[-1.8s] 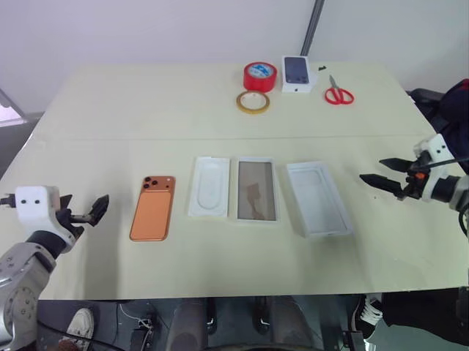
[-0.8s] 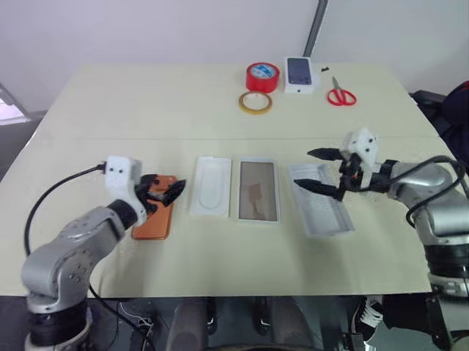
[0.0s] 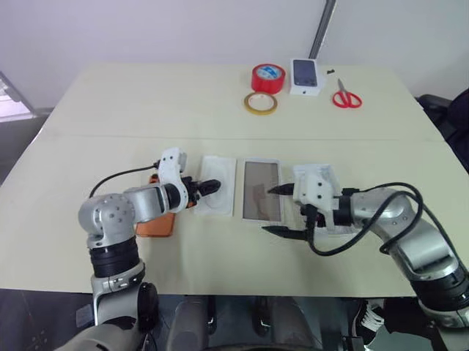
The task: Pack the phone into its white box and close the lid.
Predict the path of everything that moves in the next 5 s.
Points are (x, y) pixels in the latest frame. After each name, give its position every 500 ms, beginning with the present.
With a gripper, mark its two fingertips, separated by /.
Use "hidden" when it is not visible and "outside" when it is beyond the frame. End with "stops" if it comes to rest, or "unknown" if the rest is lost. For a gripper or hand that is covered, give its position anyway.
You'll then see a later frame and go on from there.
white insert tray: (215, 185) (206, 176) (199, 167) (205, 162) (229, 182) (229, 188) (227, 191) stops
white box base: (262, 191) (258, 192) (248, 193) (230, 192) (230, 192) (229, 192) (227, 192) stops
left gripper: (221, 183)/(203, 186) (201, 175)/(193, 182) (186, 168)/(185, 178) (193, 163)/(193, 175) (216, 181)/(219, 194) (218, 174)/(206, 184) (196, 185)/(175, 180) (186, 208)/(164, 191) (188, 216)/(167, 198) (185, 217)/(164, 199) (183, 218)/(161, 200)
right gripper: (262, 227)/(267, 192) (257, 228)/(261, 209) (247, 228)/(249, 222) (229, 227)/(233, 197) (261, 198)/(270, 173) (257, 181)/(262, 169) (236, 171)/(239, 167) (221, 172)/(223, 169) (220, 178)/(222, 174) (212, 177)/(214, 173) (206, 173)/(208, 169)

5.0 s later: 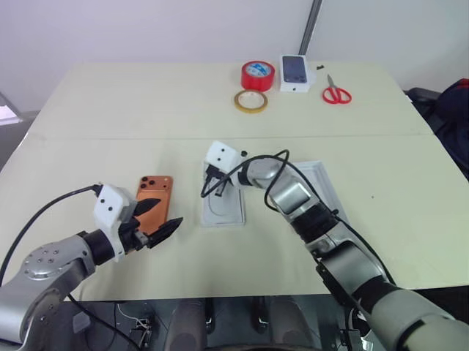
orange phone: (152, 208) (152, 208) (151, 208) (149, 208) (149, 208) (152, 208) (153, 204) (152, 205) (153, 205) (159, 193) (181, 179)
left gripper: (183, 218)/(161, 200) (183, 216)/(161, 198) (171, 207)/(146, 194) (151, 198)/(122, 192) (146, 209)/(123, 212) (158, 210)/(134, 215) (169, 216)/(149, 223) (163, 209)/(150, 216) (159, 202)/(152, 209) (159, 189)/(155, 195) (178, 176)/(174, 182)
right gripper: (206, 173)/(208, 169) (218, 181)/(220, 178) (207, 180)/(209, 176) (191, 181)/(193, 178) (170, 212)/(171, 208) (168, 215)/(169, 211) (166, 217)/(166, 214) (166, 217)/(166, 214) (170, 215)/(171, 212) (192, 196)/(192, 193) (229, 183)/(230, 181)

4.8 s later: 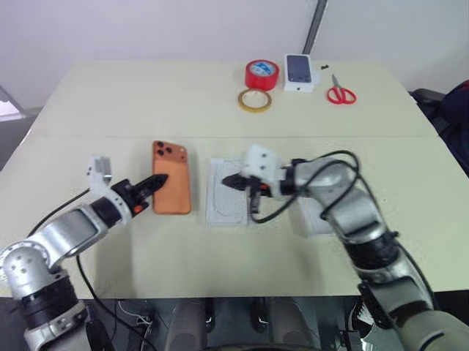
orange phone: (171, 178) (195, 181) (219, 185) (229, 189) (228, 191) (228, 191) (234, 193) (265, 202) (295, 211) (297, 213) (293, 211)
white insert tray: (227, 192) (227, 192) (227, 192) (227, 192) (227, 192) (227, 192) (233, 193) (265, 202) (295, 211) (297, 213) (293, 211)
white box base: (227, 192) (227, 192) (227, 192) (227, 192) (227, 192) (227, 192) (233, 194) (265, 203) (295, 212) (297, 214) (293, 212)
white box lid with phone picture: (319, 198) (319, 198) (319, 198) (322, 200) (322, 200) (322, 200) (323, 200) (330, 202) (347, 204) stops
left gripper: (168, 175)/(164, 181) (192, 178)/(189, 183) (216, 181)/(213, 186) (227, 182)/(224, 187) (218, 177)/(213, 180) (188, 179)/(178, 176) (214, 190)/(213, 192) (244, 198)/(243, 201) (272, 207)/(272, 209) (267, 207)/(266, 210) (239, 199)/(238, 202)
right gripper: (221, 182)/(222, 180) (241, 185)/(242, 183) (261, 187)/(261, 185) (266, 189)/(266, 186) (266, 187)/(267, 185) (262, 184)/(263, 182) (256, 190)/(257, 187) (284, 201)/(286, 198) (314, 210)/(316, 207) (320, 211)/(324, 206) (322, 209)/(339, 195)

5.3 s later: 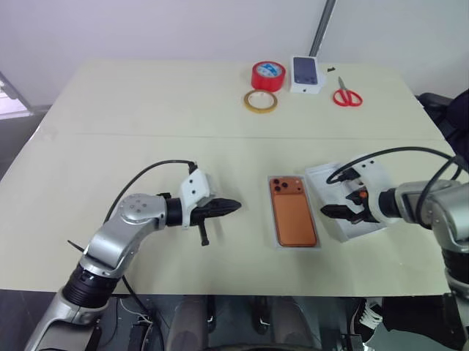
white box lid with phone picture: (344, 202) (343, 197) (267, 158) (274, 176) (281, 193) (286, 210) (286, 210) (287, 210) (291, 210) (294, 210) (297, 209)
left gripper: (241, 204)/(240, 206) (242, 205)/(241, 207) (213, 182)/(212, 184) (234, 187)/(233, 189) (255, 192)/(254, 194) (273, 195)/(273, 197) (240, 194)/(239, 196) (258, 212)/(257, 214) (265, 210)/(264, 212) (268, 209)/(267, 211) (270, 208)/(269, 210)
right gripper: (320, 210)/(345, 197) (323, 208)/(323, 203) (257, 159)/(264, 161) (279, 167)/(289, 169) (300, 174)/(314, 178) (317, 181)/(333, 189) (315, 192)/(319, 195) (311, 200)/(312, 197) (311, 203)/(313, 200) (314, 204)/(316, 201) (318, 204)/(319, 201)

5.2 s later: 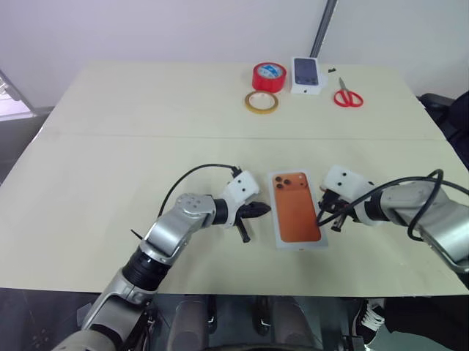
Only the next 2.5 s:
left gripper: (271, 208)/(270, 210) (272, 206)/(272, 208) (274, 204)/(273, 206) (276, 205)/(275, 207) (276, 198)/(275, 200) (274, 188)/(273, 190)
right gripper: (319, 205)/(320, 202) (320, 205)/(321, 202) (321, 206)/(323, 203) (324, 207)/(325, 204) (323, 215)/(324, 212) (321, 222)/(322, 219)

